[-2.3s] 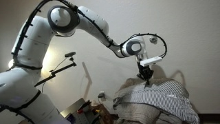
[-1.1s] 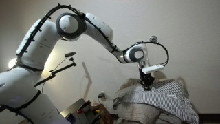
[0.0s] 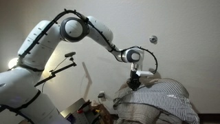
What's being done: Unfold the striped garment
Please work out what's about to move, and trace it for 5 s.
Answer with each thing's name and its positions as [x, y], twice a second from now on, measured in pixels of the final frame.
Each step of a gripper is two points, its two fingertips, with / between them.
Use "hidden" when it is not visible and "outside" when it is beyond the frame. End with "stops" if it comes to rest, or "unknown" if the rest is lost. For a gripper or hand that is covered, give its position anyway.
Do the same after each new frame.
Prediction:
gripper: [133, 94]/[133, 94] [129, 93]/[129, 93] [134, 89]/[134, 89] [134, 88]/[134, 88] [131, 82]/[131, 82] [138, 77]/[138, 77] [142, 77]/[142, 77] [142, 78]/[142, 78] [133, 83]/[133, 83] [130, 84]/[126, 86] [136, 87]/[127, 91]

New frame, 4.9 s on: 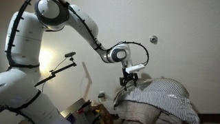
gripper: [135, 86]/[126, 90] [136, 89]/[127, 92] [130, 85]/[123, 88] [128, 80]/[122, 85] [130, 76]/[126, 81] [136, 76]/[132, 81] [138, 80]/[134, 84] [138, 80]/[134, 85] [136, 81]/[135, 82] [134, 77]/[134, 77] [134, 74]/[134, 74]

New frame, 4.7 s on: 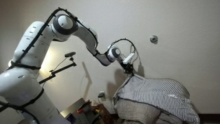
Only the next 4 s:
gripper: [134, 75]/[134, 75] [134, 71]/[134, 71] [132, 69]/[132, 69] [131, 66]/[131, 66] [131, 67]/[131, 68] [133, 62]/[132, 67] [134, 55]/[132, 63] [139, 50]/[136, 60] [140, 51]/[136, 61]

